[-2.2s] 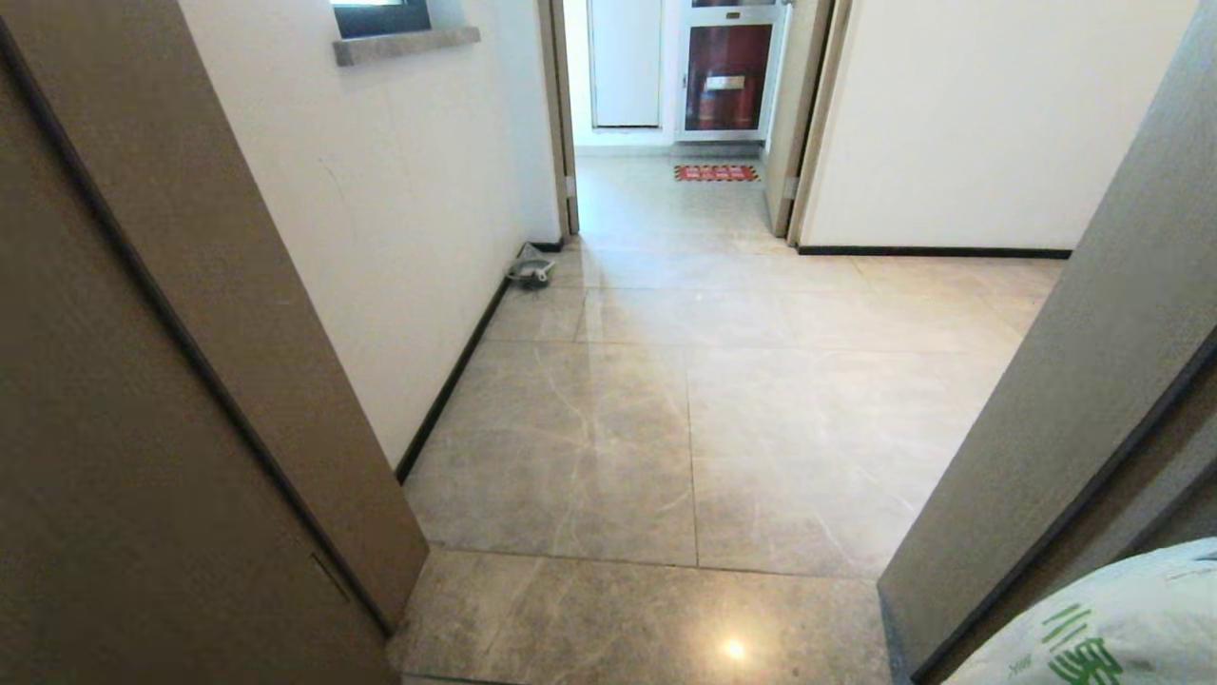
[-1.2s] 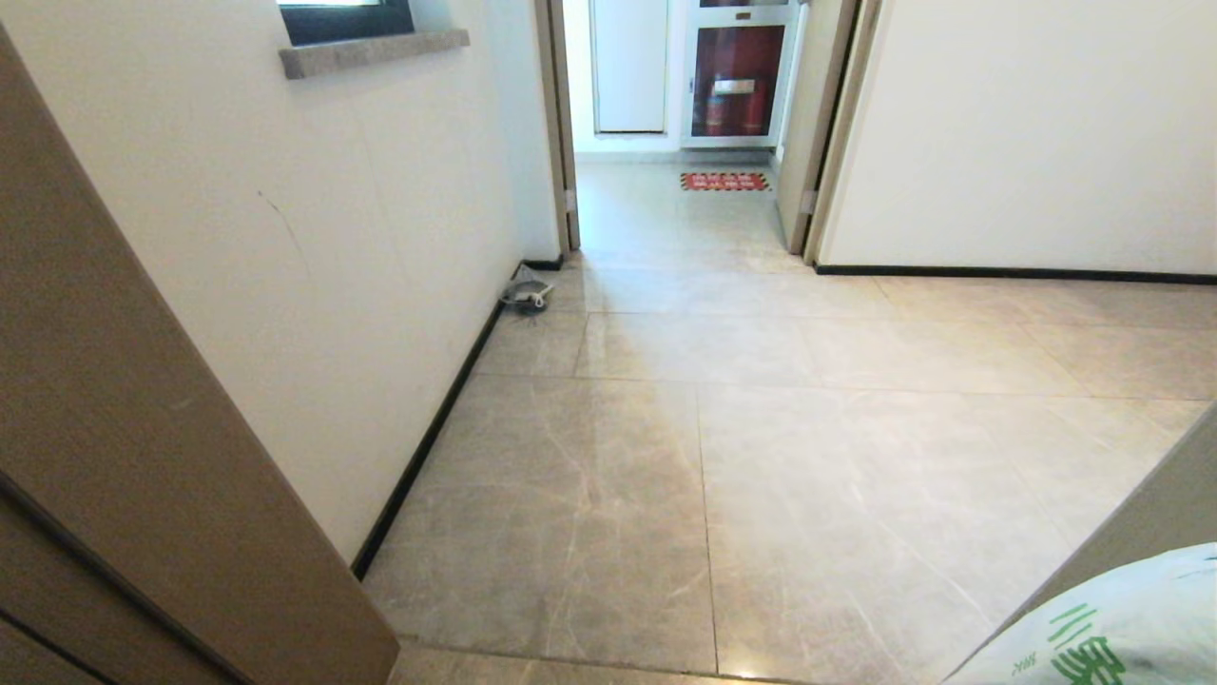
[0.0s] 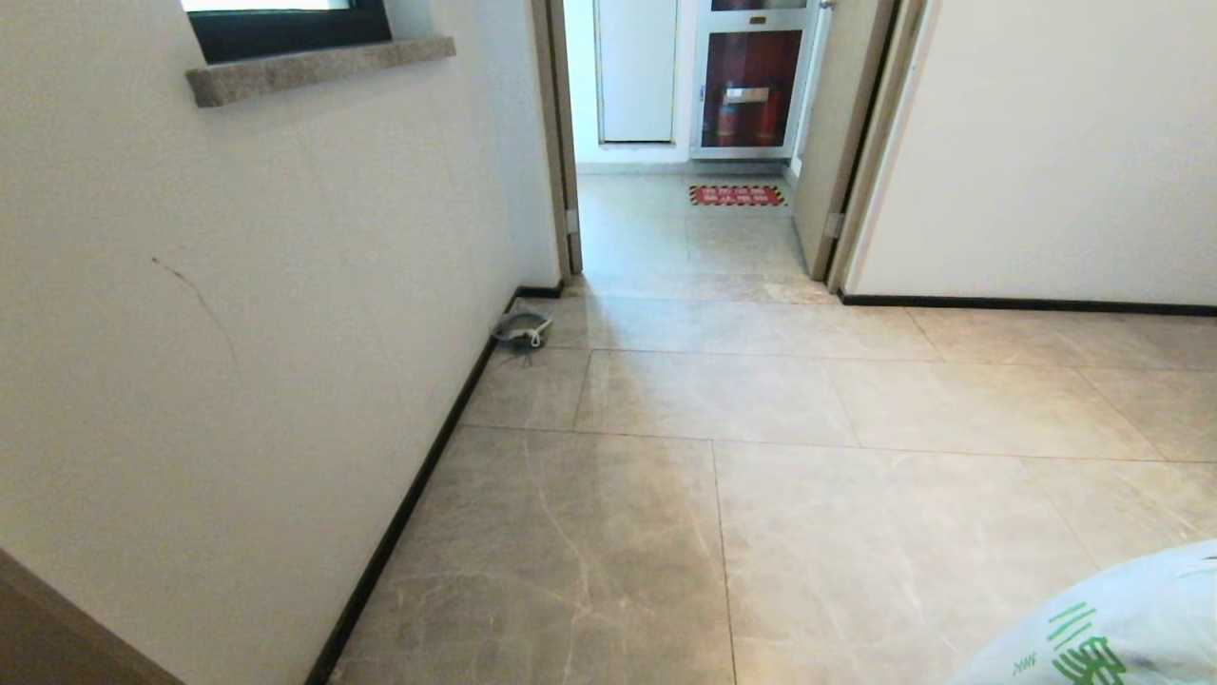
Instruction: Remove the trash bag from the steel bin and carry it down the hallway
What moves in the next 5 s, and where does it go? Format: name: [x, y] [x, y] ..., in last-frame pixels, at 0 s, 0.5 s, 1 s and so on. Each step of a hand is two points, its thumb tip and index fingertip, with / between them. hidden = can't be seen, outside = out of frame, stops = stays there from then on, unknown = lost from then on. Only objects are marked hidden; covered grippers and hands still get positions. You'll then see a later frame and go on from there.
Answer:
hand on the left: outside outside outside outside outside outside [591, 74]/[586, 80] [650, 84]/[643, 88] [766, 102]/[756, 106] outside outside
hand on the right: outside outside outside outside outside outside outside [856, 67]/[844, 78] [1010, 89]/[990, 107] outside outside

